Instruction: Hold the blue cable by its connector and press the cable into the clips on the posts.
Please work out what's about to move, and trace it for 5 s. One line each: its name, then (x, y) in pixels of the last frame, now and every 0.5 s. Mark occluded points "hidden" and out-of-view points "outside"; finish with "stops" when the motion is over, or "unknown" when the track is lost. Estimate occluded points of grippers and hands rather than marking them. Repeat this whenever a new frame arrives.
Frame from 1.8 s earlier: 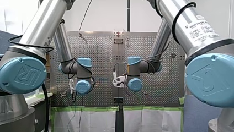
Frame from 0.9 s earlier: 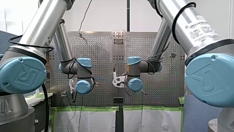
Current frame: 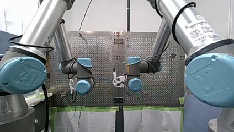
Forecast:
blue cable: (82, 104) (82, 104) (82, 104) (81, 105) (81, 106) (82, 107) (83, 104) (84, 100) (81, 93) (79, 89) (77, 85)
robot's left gripper: (92, 80) (92, 80) (92, 81) (92, 86) (92, 86) (92, 86) (95, 82) (92, 75) (90, 63) (85, 53) (75, 38)
robot's right gripper: (125, 78) (125, 78) (125, 78) (125, 78) (122, 81) (120, 89) (118, 83) (116, 66) (115, 49) (115, 40) (114, 40)

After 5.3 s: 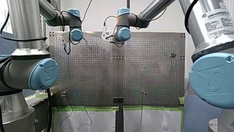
robot's left gripper: (76, 35) (72, 38) (69, 36) (70, 37) (71, 38) (72, 36) (72, 38) stops
robot's right gripper: (111, 40) (108, 35) (104, 34) (106, 34) (108, 34) (108, 34) (110, 36) (112, 37) (112, 37) (113, 38) (112, 40)

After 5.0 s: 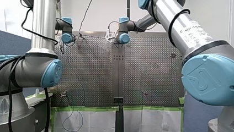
robot's left gripper: (73, 38) (72, 39) (72, 41) (73, 43) (74, 44) (74, 35) (74, 37) (75, 34) (76, 33) (77, 33) (79, 34)

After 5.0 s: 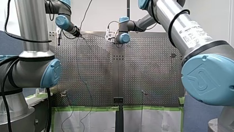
robot's left gripper: (79, 34) (84, 31) (88, 29) (91, 34) (87, 36) (87, 34) (88, 35) stops

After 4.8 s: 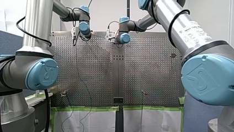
blue cable: (82, 79) (82, 79) (82, 79) (81, 79) (81, 78) (80, 76) (79, 74) (77, 72) (77, 70) (78, 69) (80, 69)
robot's left gripper: (89, 35) (89, 35) (90, 35) (93, 44) (98, 54) (104, 64) (107, 66) (108, 73) (109, 77) (109, 83) (113, 87)
robot's right gripper: (112, 40) (112, 40) (112, 40) (115, 47) (118, 55) (122, 62) (125, 67) (130, 72) (134, 86) (140, 96) (147, 100)

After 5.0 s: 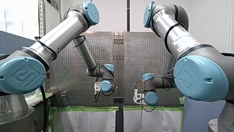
blue cable: (80, 69) (84, 69) (88, 69) (91, 69) (94, 69) (95, 68) (96, 68) stops
robot's left gripper: (113, 87) (119, 88) (123, 94) (128, 100) (131, 97) (132, 95) (133, 96) (132, 96) (133, 95) (132, 97) (132, 99)
robot's right gripper: (147, 100) (151, 97) (158, 102) (162, 99) (167, 97) (169, 96) (172, 97) (173, 96) (174, 95) stops

